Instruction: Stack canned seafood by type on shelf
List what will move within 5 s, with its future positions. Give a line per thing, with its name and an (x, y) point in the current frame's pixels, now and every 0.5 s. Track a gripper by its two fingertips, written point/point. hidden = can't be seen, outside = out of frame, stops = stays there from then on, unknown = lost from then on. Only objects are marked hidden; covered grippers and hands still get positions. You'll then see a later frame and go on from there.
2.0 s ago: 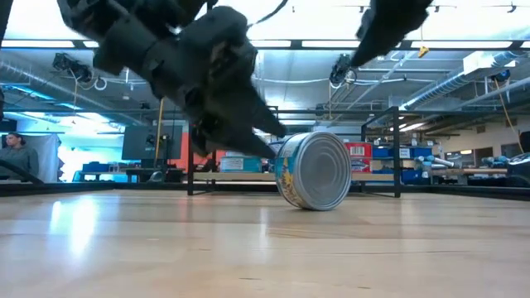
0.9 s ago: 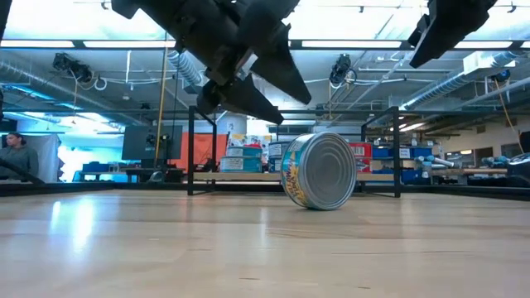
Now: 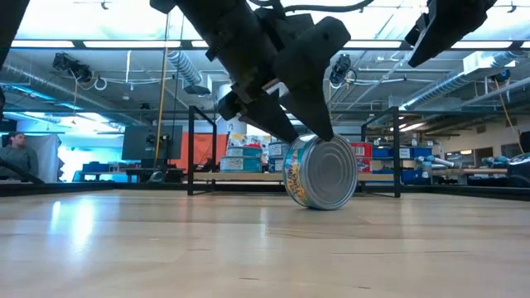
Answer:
teal and yellow seafood can: (320, 171) (315, 163) (287, 123) (239, 104) (239, 131) (246, 134) (241, 144) (238, 150) (236, 151) (242, 150) (246, 156)
teal seafood can: (240, 165) (240, 165) (240, 165) (240, 165) (240, 165) (240, 165) (240, 165) (240, 165) (239, 165) (238, 165) (218, 165)
robot's left gripper: (298, 145)/(329, 139) (311, 149)/(334, 145) (296, 102)/(307, 105) (249, 87)/(254, 96) (249, 117)/(253, 126) (256, 119)/(260, 128) (251, 131)/(253, 141) (250, 142)/(253, 154) (249, 143)/(251, 151) (255, 144)/(256, 145) (259, 150)/(259, 150)
robot's right gripper: (414, 64)/(413, 65) (412, 64)/(412, 65) (402, 61)/(402, 62) (385, 55)/(385, 56) (380, 57)/(380, 58) (378, 58)/(378, 58) (378, 58)/(378, 58) (377, 57)/(377, 57) (377, 57)/(377, 57) (374, 52)/(374, 52) (368, 21)/(368, 21)

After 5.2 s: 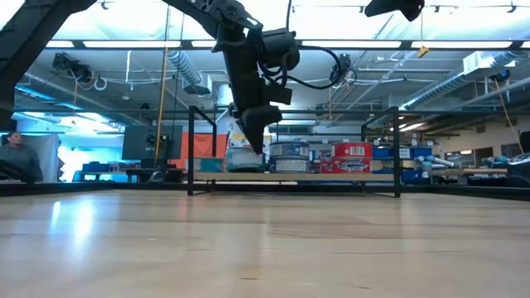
teal seafood can: (205, 165) (178, 180) (167, 185) (167, 185) (167, 185) (167, 185) (167, 185) (167, 185) (167, 185) (167, 185) (143, 177)
robot's left gripper: (259, 152)/(259, 152) (268, 133)/(268, 133) (257, 136)/(257, 136) (249, 156)/(249, 156) (252, 157)/(252, 157) (265, 130)/(265, 130) (250, 80)/(250, 80) (204, 93)/(204, 93) (182, 149)/(182, 149) (154, 179)/(154, 179) (126, 183)/(126, 183)
robot's right gripper: (367, 14)/(367, 14) (367, 13)/(366, 13) (367, 10)/(367, 11) (365, 8)/(365, 8) (363, 4)/(363, 5) (363, 4)/(363, 5) (364, 3)/(363, 4) outside/(355, 1) outside outside outside

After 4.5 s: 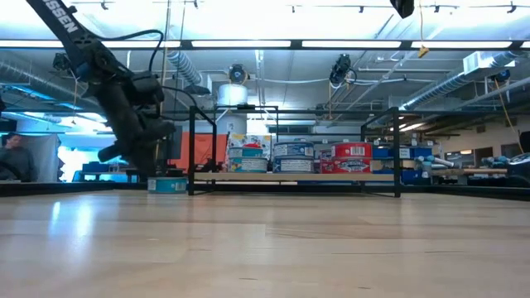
teal seafood can: (167, 185) (143, 177) (127, 173) (120, 173) (118, 173) (117, 173) (119, 173) (121, 173) (119, 173) (118, 173) (115, 172)
robot's left gripper: (154, 179)/(154, 179) (126, 183)/(126, 183) (139, 137)/(139, 137) (151, 98)/(151, 96) (150, 120)/(139, 120) (129, 139)/(111, 139) (140, 149)/(122, 151) (138, 157)/(119, 157) (132, 154)/(111, 152) (133, 157)/(112, 156) (134, 170)/(113, 171)

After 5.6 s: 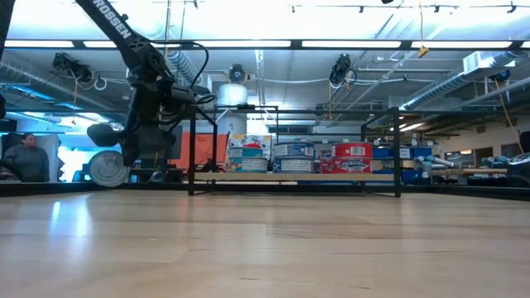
teal seafood can: (109, 169) (104, 169) (91, 169) (135, 119) (179, 82) (220, 96) (262, 111) (253, 113) (252, 121) (252, 130) (253, 139)
robot's left gripper: (127, 165)/(126, 165) (124, 163)/(123, 163) (114, 161)/(114, 161) (103, 133)/(103, 133) (201, 66)/(201, 66) (256, 74)/(256, 74) (250, 103)/(250, 103) (246, 94)/(246, 94) (253, 117)/(253, 117) (250, 128)/(250, 128) (250, 128)/(250, 128)

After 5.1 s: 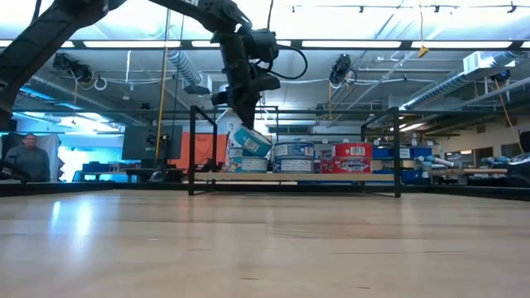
teal seafood can: (253, 141) (253, 142) (255, 146) (253, 151) (253, 151) (250, 150) (246, 150) stops
robot's left gripper: (250, 128)/(250, 128) (251, 128)/(251, 128) (251, 135)/(251, 135) (249, 135)/(251, 135) (262, 123)/(263, 123) (256, 139)/(256, 139) (255, 149)/(255, 149) (243, 149)/(243, 149) (259, 130)/(259, 130) (273, 135)/(273, 135) (263, 149)/(263, 149)

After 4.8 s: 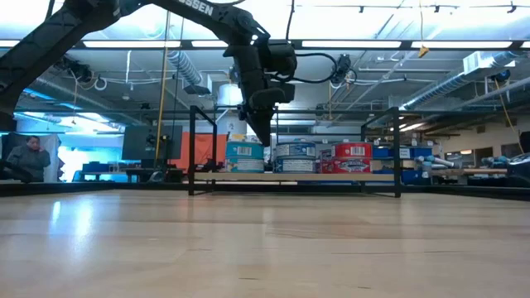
robot's left gripper: (268, 145)/(268, 145) (272, 134)/(272, 134) (331, 85)/(331, 85) (365, 83)/(365, 83) (339, 52)/(339, 52) (251, 58)/(251, 58) (199, 87)/(199, 87) (166, 98)/(166, 98) (154, 102)/(154, 101) (149, 95)/(149, 95) (149, 104)/(149, 104)
robot's right gripper: outside outside outside (379, 6)/(379, 6) (372, 45)/(372, 45) (364, 47)/(364, 47) (372, 42)/(372, 42) (377, 66)/(377, 66) (393, 67)/(393, 67) (392, 79)/(392, 79) (405, 95)/(405, 95)

